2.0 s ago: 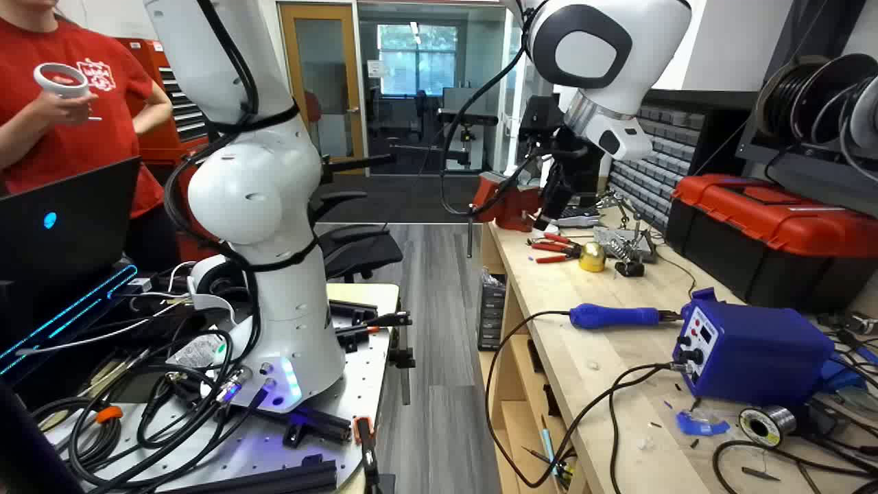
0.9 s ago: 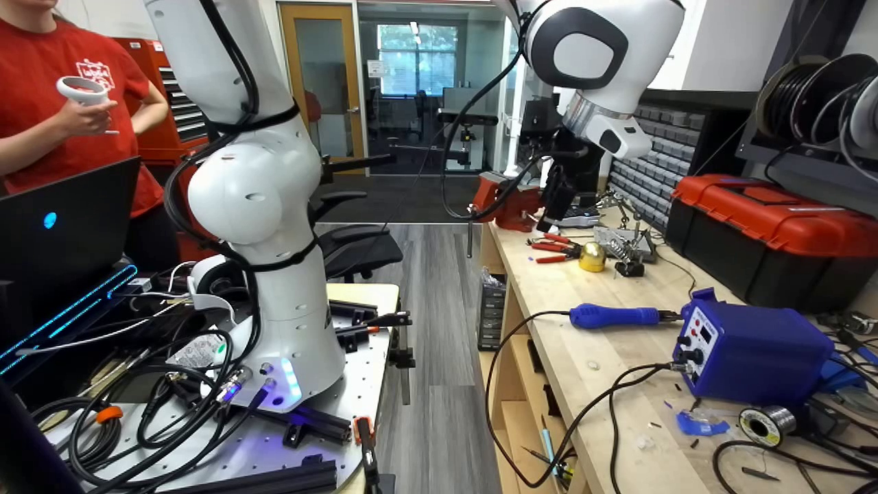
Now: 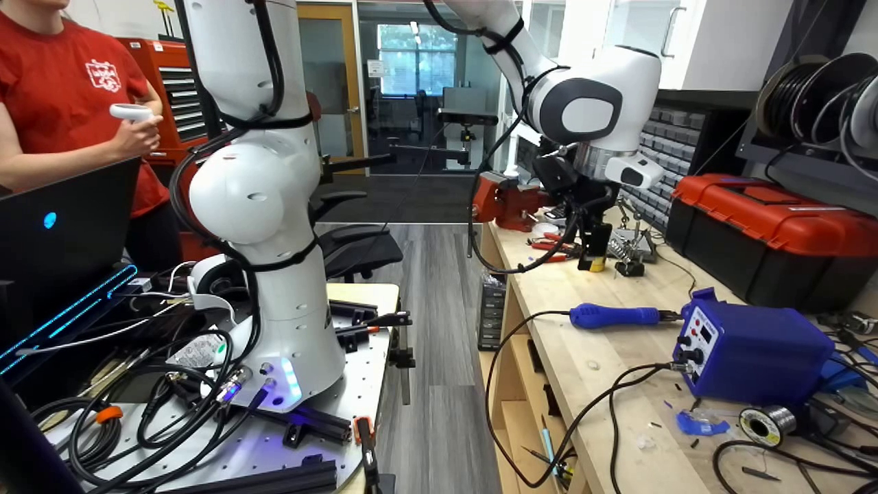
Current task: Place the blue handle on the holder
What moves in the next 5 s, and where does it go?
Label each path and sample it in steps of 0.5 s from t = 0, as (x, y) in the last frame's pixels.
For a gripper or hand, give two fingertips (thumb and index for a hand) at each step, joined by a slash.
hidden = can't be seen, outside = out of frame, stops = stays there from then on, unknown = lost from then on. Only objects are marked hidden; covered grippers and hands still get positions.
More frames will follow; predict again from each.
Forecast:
white VR controller: (133, 121) (60, 64) (79, 81) (95, 89) (108, 99) (115, 106) (118, 112) (123, 116) (134, 119) (124, 101) (110, 89)
human hand on the left: (137, 121)/(160, 119) (66, 67)/(92, 64) (86, 82)/(109, 80) (103, 91)/(125, 87) (115, 99)/(138, 95) (121, 107)/(143, 102) (123, 113)/(145, 108) (129, 118)/(149, 114) (140, 119)/(159, 117) (130, 104)/(149, 101) (115, 92)/(134, 89)
gripper: (583, 269)/(569, 244) (590, 279)/(573, 254) (589, 283)/(572, 258) (592, 299)/(573, 274) (605, 305)/(583, 280) (614, 313)/(591, 287) (618, 321)/(593, 295) (618, 328)/(592, 302) (619, 333)/(594, 306) (618, 328)/(601, 309) (615, 320)/(607, 310)

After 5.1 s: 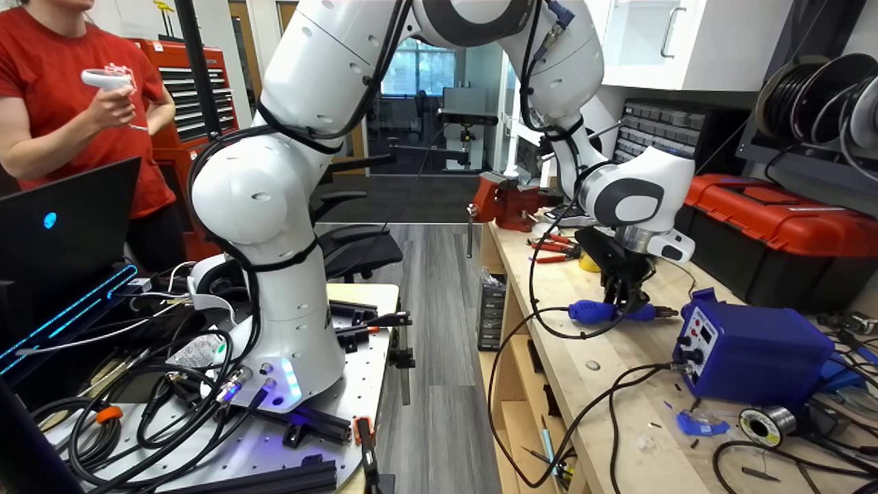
blue hot air gun handle: (619, 312) (633, 292) (655, 264) (679, 256) (696, 266) (693, 280) (676, 292) (673, 294) (684, 285) (684, 295) (694, 296)
white VR controller: (108, 88) (90, 63) (76, 45) (70, 49) (67, 59) (70, 70) (77, 77) (85, 69) (101, 81) (114, 94) (109, 86)
human hand on the left: (112, 91)/(132, 88) (93, 64)/(112, 61) (76, 45)/(97, 43) (68, 49)/(88, 47) (64, 59)/(85, 58) (67, 73)/(90, 72) (76, 82)/(99, 80) (83, 71)/(107, 68) (99, 85)/(122, 83) (112, 97)/(134, 94) (108, 89)/(131, 87)
gripper: (616, 320)/(607, 309) (630, 302)/(621, 292) (653, 273)/(643, 264) (677, 262)/(668, 253) (694, 275)/(686, 265) (689, 289)/(682, 279) (665, 303)/(659, 293) (662, 303)/(656, 293) (679, 292)/(671, 282) (678, 304)/(670, 295) (695, 304)/(687, 295)

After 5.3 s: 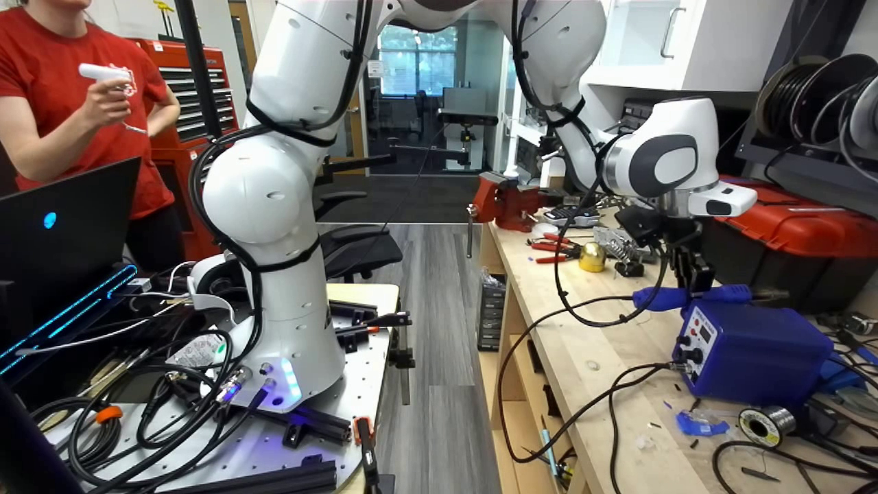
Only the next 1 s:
white VR controller: (107, 82) (97, 76) (76, 38)
human hand on the left: (106, 85)/(129, 84) (97, 77)/(120, 73) (73, 40)/(97, 38)
gripper: (695, 304)/(686, 295) (693, 301)/(675, 283) (690, 285)/(669, 265)

